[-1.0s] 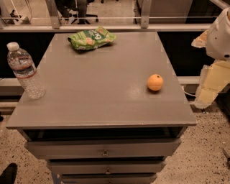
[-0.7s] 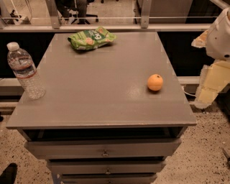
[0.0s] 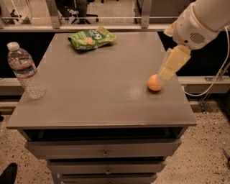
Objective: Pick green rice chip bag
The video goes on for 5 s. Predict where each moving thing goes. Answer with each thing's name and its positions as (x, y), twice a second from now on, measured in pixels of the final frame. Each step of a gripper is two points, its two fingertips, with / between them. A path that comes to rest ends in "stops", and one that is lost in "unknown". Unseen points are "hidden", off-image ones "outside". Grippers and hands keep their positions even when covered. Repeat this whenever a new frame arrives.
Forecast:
robot gripper: (160, 82)/(165, 32) (134, 61)/(146, 20) (125, 54)/(140, 17) (114, 58)/(130, 20) (99, 54)/(118, 19) (87, 43)/(108, 11) (82, 40)/(103, 11) (82, 45)/(102, 20) (83, 50)/(101, 28) (84, 48)/(97, 33) (86, 45)/(94, 36)

